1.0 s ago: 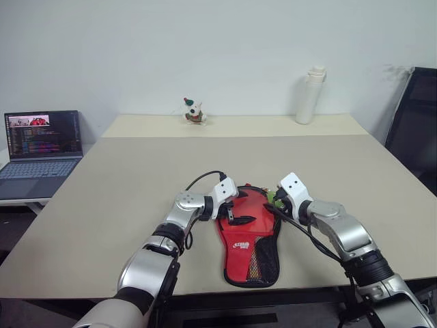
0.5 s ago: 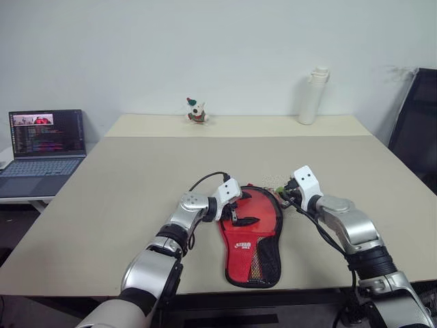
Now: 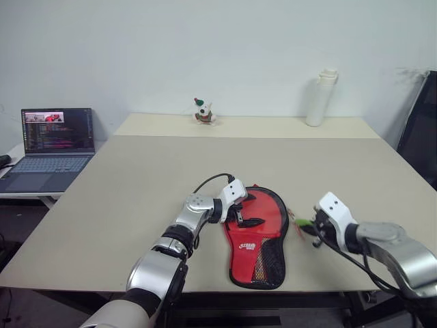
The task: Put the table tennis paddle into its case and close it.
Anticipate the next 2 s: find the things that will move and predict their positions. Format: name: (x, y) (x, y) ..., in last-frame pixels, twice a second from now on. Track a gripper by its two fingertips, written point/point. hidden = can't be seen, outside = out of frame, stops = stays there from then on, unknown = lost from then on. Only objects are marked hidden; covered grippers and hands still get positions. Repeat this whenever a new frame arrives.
green plush zipper charm: (305, 225) (302, 287) (296, 314) (289, 308) (281, 301)
left gripper: (256, 197)/(266, 221) (258, 198)/(267, 221) (258, 198)/(267, 221) (243, 198)/(253, 221) (224, 199)/(236, 221)
right gripper: (302, 222)/(300, 227) (301, 285)/(297, 292) (296, 314)/(290, 322) (297, 257)/(291, 267) (300, 187)/(292, 198)

